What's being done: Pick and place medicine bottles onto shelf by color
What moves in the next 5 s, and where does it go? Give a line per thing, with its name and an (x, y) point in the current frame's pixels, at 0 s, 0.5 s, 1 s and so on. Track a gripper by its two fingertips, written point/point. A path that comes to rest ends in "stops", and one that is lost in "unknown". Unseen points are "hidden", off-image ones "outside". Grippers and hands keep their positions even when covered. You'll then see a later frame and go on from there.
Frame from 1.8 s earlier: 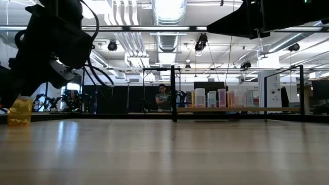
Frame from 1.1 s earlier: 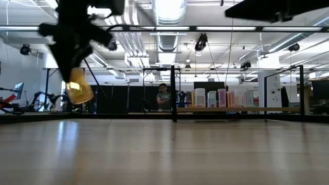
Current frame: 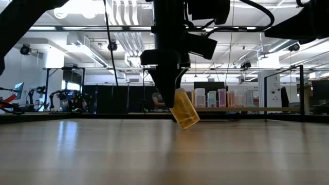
amber pill bottle with white cap: (182, 108) (174, 108) (166, 101) (157, 105) (148, 108) (144, 110) stops
robot's left gripper: (174, 102)/(170, 106) (165, 102)/(159, 107) (158, 94)/(151, 99) (154, 88)/(142, 95) (146, 95)/(132, 102) (149, 95)/(130, 104) (143, 67)/(127, 76) (133, 33)/(126, 29) (104, 25)/(95, 11) (103, 27)/(93, 13) (103, 27)/(93, 14)
robot's right gripper: (267, 33)/(267, 33) (267, 33)/(266, 34) (267, 33)/(267, 33) (277, 67)/(277, 67) (271, 59)/(271, 60) (271, 58)/(271, 59) (268, 55)/(264, 56) (210, 65)/(214, 70) (148, 85)/(162, 87) (137, 96)/(152, 97) (139, 99)/(147, 100)

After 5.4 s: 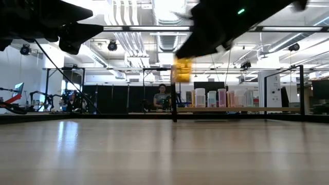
amber pill bottle with white cap: (182, 68) (250, 71) (261, 85) (260, 92) (260, 97) stops
robot's left gripper: (103, 28)/(93, 14) (103, 26)/(94, 13) (103, 26)/(94, 13) (103, 26)/(94, 13) (103, 26)/(94, 13) (103, 26)/(94, 13) (103, 27)/(94, 13) (106, 28)/(100, 20) (113, 37)/(113, 37) (107, 38)/(107, 38) (97, 44)/(97, 44)
robot's right gripper: (172, 61)/(180, 61) (244, 61)/(251, 62) (254, 76)/(264, 76) (254, 85)/(264, 85) (253, 90)/(263, 90) (252, 90)/(265, 89) (246, 85)/(262, 84) (247, 71)/(256, 70) (228, 62)/(228, 62) (245, 40)/(244, 40) (251, 46)/(251, 46)

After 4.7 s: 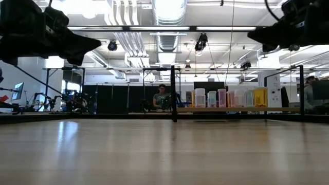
robot's left gripper: (101, 44)/(101, 44) (91, 52)/(91, 52) (91, 59)/(91, 59) (92, 64)/(92, 64) (92, 68)/(92, 68) (92, 72)/(92, 72) (92, 76)/(92, 76) stops
robot's right gripper: (247, 36)/(247, 36) (252, 56)/(252, 56) (251, 61)/(251, 61) (251, 63)/(251, 63) stops

